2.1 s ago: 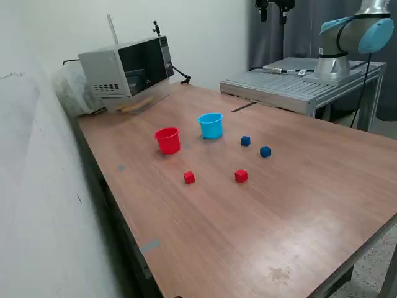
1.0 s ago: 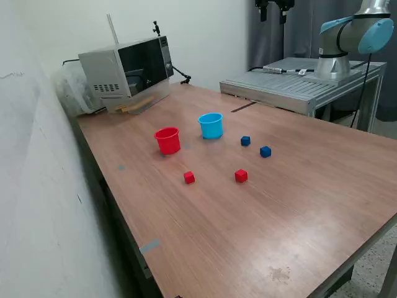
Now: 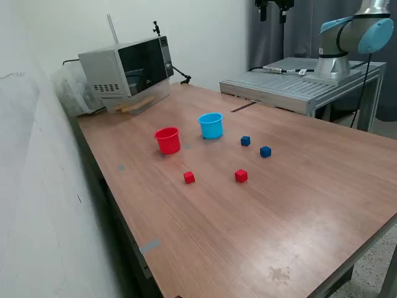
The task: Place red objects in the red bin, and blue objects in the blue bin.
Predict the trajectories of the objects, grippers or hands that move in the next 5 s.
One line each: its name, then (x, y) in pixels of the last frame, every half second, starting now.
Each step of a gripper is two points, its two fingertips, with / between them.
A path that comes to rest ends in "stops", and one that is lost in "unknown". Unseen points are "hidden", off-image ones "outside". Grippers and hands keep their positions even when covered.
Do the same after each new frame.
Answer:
gripper: (264, 21)/(282, 23) (264, 21)/(282, 23) (264, 21)/(283, 23) (264, 18)/(282, 20) (265, 19)/(287, 20) (273, 60)/(299, 62) (279, 106)/(306, 109) (280, 125)/(301, 132) (273, 137)/(290, 147) (265, 143)/(282, 152) (260, 147)/(278, 158)

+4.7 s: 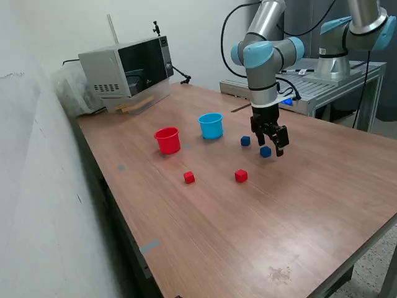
blue cube: (265, 151) (265, 151) (260, 150) (242, 130) hidden hidden hidden hidden hidden hidden hidden
gripper: (263, 145)/(280, 155) (258, 147)/(275, 158) (260, 154)/(260, 154) (243, 136)/(243, 136) (210, 108)/(210, 108) (204, 103)/(204, 103) (205, 107)/(205, 107) (204, 101)/(213, 111) (223, 109)/(243, 114) (244, 115)/(269, 115) (249, 127)/(275, 126)

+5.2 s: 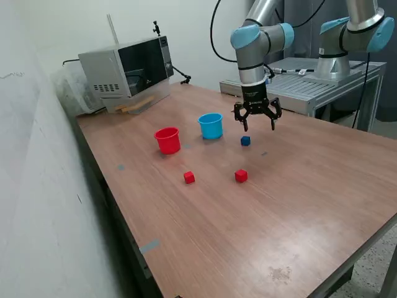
blue cube: (246, 141) (246, 141) (246, 141) (246, 141) (246, 141) (246, 141) (248, 142) (246, 137) (231, 114) (215, 101) (210, 104)
gripper: (247, 131)/(272, 130) (238, 133)/(261, 133) (236, 133)/(258, 134) (240, 135)/(262, 136) (239, 137)/(261, 139) (238, 138)/(260, 140) (249, 142)/(249, 142) (246, 139)/(246, 139) (232, 116)/(232, 116) (216, 102)/(216, 102) (209, 106)/(209, 106)

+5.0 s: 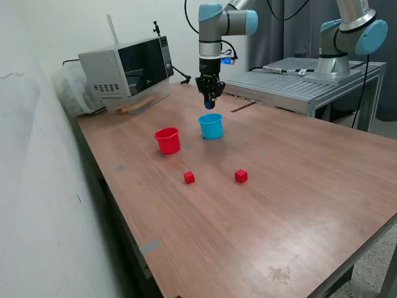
gripper: (209, 106)/(209, 106) (207, 110)/(215, 113) (212, 108)/(229, 114) (250, 111)/(273, 117) (293, 124)/(325, 129) (291, 145)/(323, 153) (262, 157)/(287, 169) (242, 158)/(262, 172) (236, 162)/(256, 176) (234, 167)/(255, 182) (231, 168)/(251, 182)

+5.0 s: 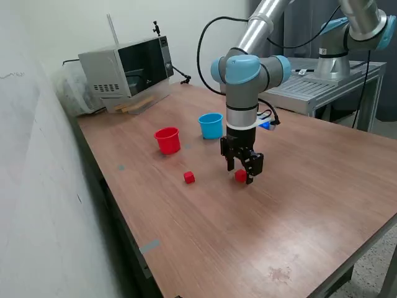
red cube: (241, 176) (226, 158) (210, 140) (194, 122) (176, 109) (168, 115) (164, 119) (164, 122) hidden hidden hidden
gripper: (231, 168)/(251, 182) (238, 178)/(238, 178) (227, 163)/(227, 163) (195, 126)/(195, 126) (176, 113)/(176, 113) (168, 118)/(168, 118) (164, 123)/(164, 123) (164, 125)/(164, 125) (166, 122)/(176, 135) (192, 138)/(207, 149) (206, 139)/(224, 149)

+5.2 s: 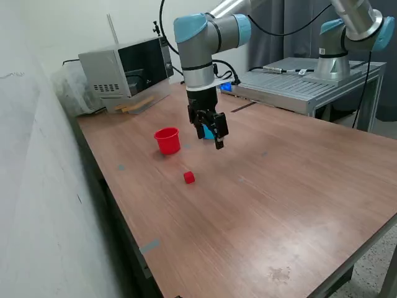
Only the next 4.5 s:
red cube: (189, 178) (189, 178) (189, 178) (189, 178) (189, 178) (190, 178) (188, 178) (179, 156) (172, 133) (165, 119)
gripper: (203, 138)/(220, 148) (199, 151)/(215, 162) (194, 162)/(208, 174) (186, 166)/(198, 178) (185, 170)/(197, 182) (191, 181)/(191, 181) (189, 180)/(189, 180) (181, 158)/(181, 158) (174, 130)/(174, 130) (165, 120)/(165, 120)

